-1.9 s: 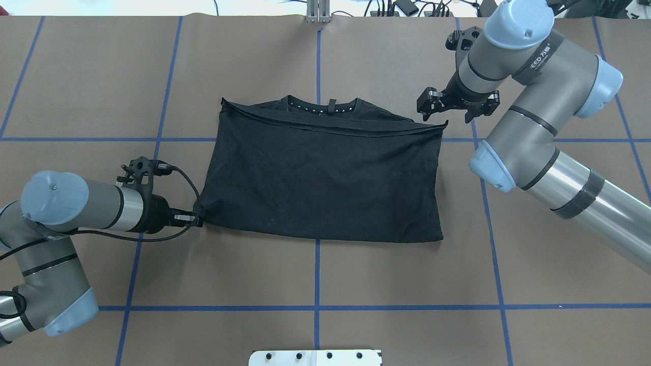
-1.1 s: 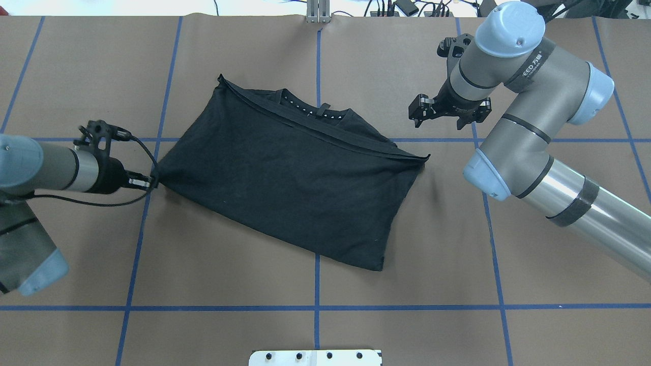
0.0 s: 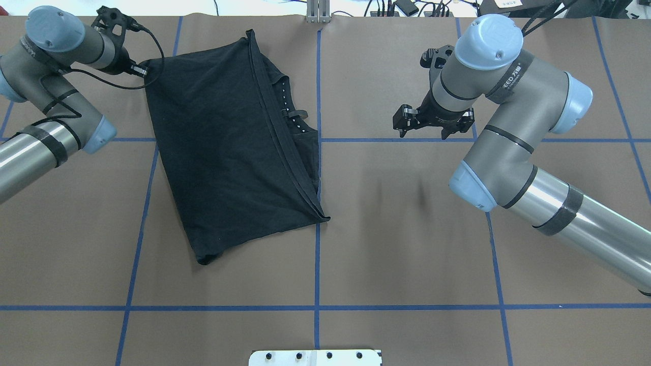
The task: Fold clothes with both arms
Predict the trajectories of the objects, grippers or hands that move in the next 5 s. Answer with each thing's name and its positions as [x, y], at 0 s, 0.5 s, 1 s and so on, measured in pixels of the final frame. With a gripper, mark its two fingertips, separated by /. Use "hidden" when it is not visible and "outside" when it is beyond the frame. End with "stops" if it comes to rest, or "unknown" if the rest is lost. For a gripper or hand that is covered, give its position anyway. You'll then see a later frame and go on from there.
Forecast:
black T-shirt: [231, 146] [231, 146] [231, 146] [231, 146] [231, 146] [231, 146] [231, 147] [231, 149] [237, 166] [241, 177] [241, 177]
robot's left gripper: [142, 74]/[142, 74] [128, 58]/[146, 66] [104, 67]/[131, 79] [100, 72]/[128, 85] stops
robot's right gripper: [403, 134]/[441, 136] [387, 137]/[425, 141] [340, 144]/[376, 152] [309, 162]/[343, 174] [301, 176]/[332, 187] [307, 180]/[318, 183] [311, 182]/[313, 182] [310, 189]/[311, 190] [305, 229]/[307, 229] [304, 228]/[318, 232] [294, 212]/[332, 219]

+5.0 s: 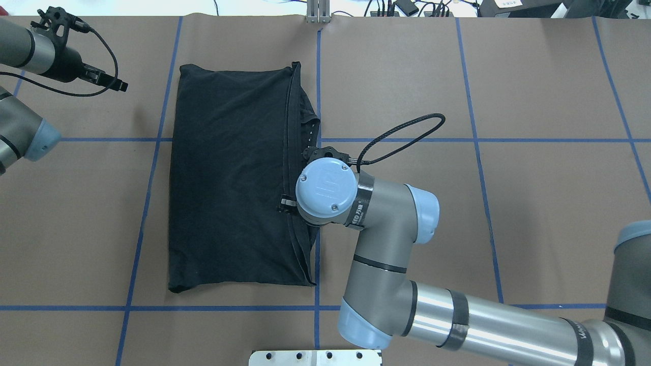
black T-shirt: [241, 177] [242, 177] [243, 177] [243, 177] [243, 177] [243, 178] [262, 195] stops
robot's right gripper: [295, 212]/[332, 219] [277, 232]/[316, 228] [290, 259]/[318, 247] [298, 259]/[314, 252] [303, 257]/[308, 254] [307, 257]/[308, 257] [345, 271]/[345, 271] [340, 268]/[364, 262] [314, 234]/[352, 226] [302, 210]/[338, 200] [313, 200]/[347, 187]

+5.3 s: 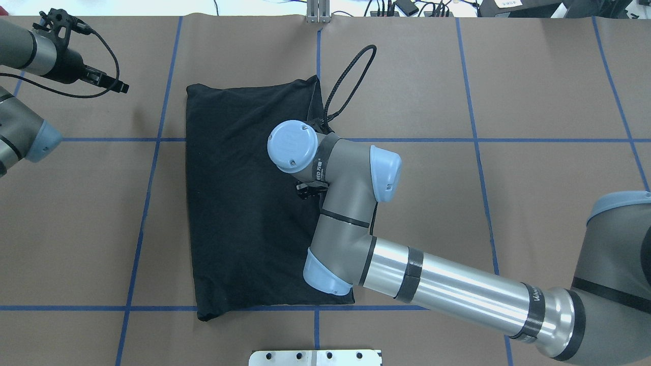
robot's left gripper: [100, 77]/[127, 90] [100, 77]/[127, 89] [103, 77]/[131, 87] [123, 120]/[150, 122] [153, 198]/[181, 192] [176, 271]/[203, 254] [183, 303]/[209, 283] [193, 307]/[217, 289] [205, 309]/[220, 298] [212, 305]/[214, 304] [212, 305]/[212, 305]
robot's right gripper: [321, 194]/[354, 180] [349, 198]/[382, 183] [355, 200]/[391, 188] [354, 210]/[394, 209] [354, 234]/[394, 242] [354, 239]/[394, 250] [353, 241]/[394, 252] [353, 244]/[393, 255] [353, 244]/[393, 256] [352, 246]/[392, 257] [340, 244]/[379, 255]

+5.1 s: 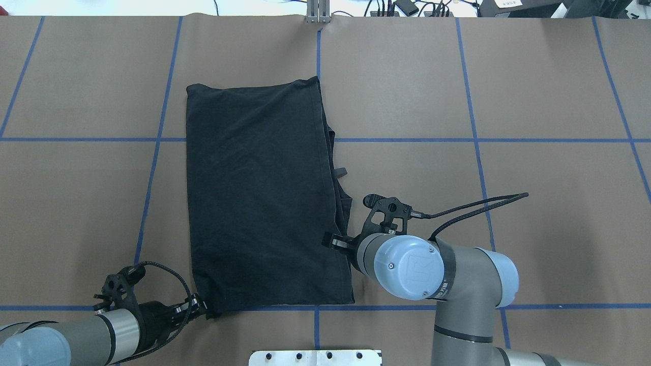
black T-shirt: [264, 197] [264, 197] [264, 197] [264, 197] [264, 197] [270, 206] [277, 215] [284, 225] [295, 235] [302, 226] [302, 203]
robot's left gripper: [212, 305]/[212, 305] [212, 305]/[213, 305] [212, 305]/[213, 305] [212, 305]/[212, 305] [212, 305]/[212, 305] [212, 305]/[212, 305] [212, 306]/[213, 306] [208, 320]/[208, 320] [202, 324]/[203, 323] [215, 276]/[216, 276] [239, 212]/[239, 212]
robot's right gripper: [336, 241]/[373, 253] [330, 236]/[364, 246] [329, 236]/[358, 245] [322, 238]/[346, 245] [321, 239]/[343, 246] [329, 244]/[331, 245] [331, 256]/[333, 256] [342, 286]/[344, 286] [360, 286]/[363, 287] [369, 259]/[372, 259] [360, 219]/[362, 220]

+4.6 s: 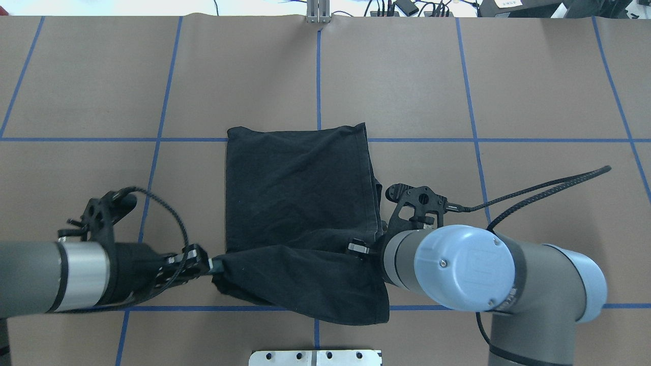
black T-shirt: [302, 224] [302, 200] [303, 188] [304, 181] [304, 177] [303, 165] stops
robot's left gripper: [221, 267]/[221, 266] [238, 205]/[239, 205] [240, 168]/[240, 167] [243, 142]/[244, 142] [238, 137]/[239, 137] [229, 130]/[232, 130] [212, 123]/[238, 118] [199, 118]/[234, 117] [194, 117]/[229, 118] stops
robot's right gripper: [368, 254]/[371, 255] [359, 214]/[361, 214] [354, 184]/[356, 184] [362, 162]/[364, 163] [351, 146]/[353, 147] [355, 133]/[357, 133] [339, 111]/[358, 116] [305, 134]/[344, 142] [299, 183]/[322, 187] [312, 180]/[312, 180] [319, 149]/[319, 149]

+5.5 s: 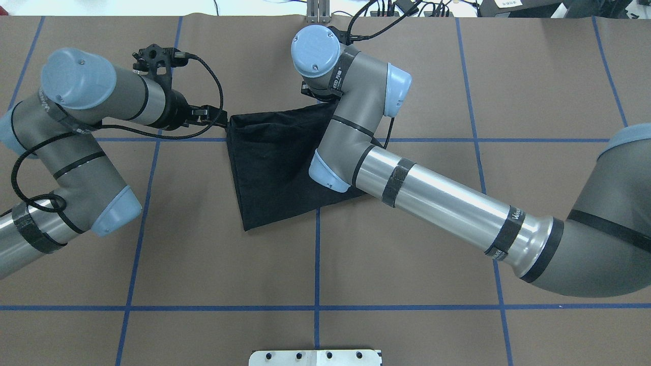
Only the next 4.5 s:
robot's left gripper: [191, 122]/[226, 123] [190, 122]/[225, 124] [160, 124]/[195, 129] [93, 111]/[130, 126] outside/[36, 121] outside outside outside outside outside
robot's right gripper: [333, 102]/[333, 102] [327, 89]/[327, 89] [347, 104]/[351, 104] [413, 112]/[442, 109] [531, 122]/[571, 111] [649, 144]/outside outside outside outside outside

